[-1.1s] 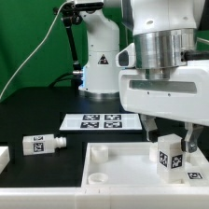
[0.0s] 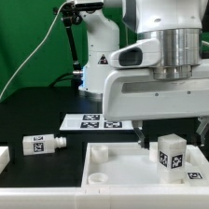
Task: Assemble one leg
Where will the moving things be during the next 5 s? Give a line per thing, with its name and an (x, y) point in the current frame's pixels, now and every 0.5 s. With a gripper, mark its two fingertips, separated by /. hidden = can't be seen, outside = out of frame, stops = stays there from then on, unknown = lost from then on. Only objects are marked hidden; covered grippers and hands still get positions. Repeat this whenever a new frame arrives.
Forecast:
gripper: (149, 148)/(192, 145) (155, 148)/(187, 145) (162, 147)/(181, 146) (162, 146)/(180, 147) (168, 144)/(180, 149) (161, 142)/(186, 150) (156, 143)/(196, 149) (151, 146)/(195, 146) (150, 149)/(190, 145) (161, 148)/(178, 146) (163, 146)/(183, 147)

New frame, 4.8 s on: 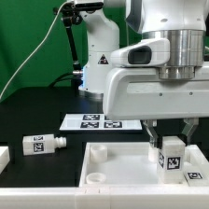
white square table leg with markers: (171, 161) (172, 160) (172, 160) (171, 160) (171, 160) (171, 160) (171, 160) (170, 161) (169, 161) (160, 160) (156, 158)
white square tabletop with corner sockets: (131, 167) (132, 168) (133, 168) (133, 168) (133, 168) (133, 168) (133, 168) (131, 167) (131, 167) (126, 165) (123, 163)
gripper: (162, 147)/(180, 146) (165, 145)/(183, 148) (169, 144)/(181, 148) (160, 142)/(189, 151) (154, 144)/(196, 148) (147, 148)/(190, 147) (150, 149)/(188, 146) (161, 148)/(178, 147) (161, 147)/(180, 148) (156, 146)/(173, 149) (144, 143)/(161, 149)

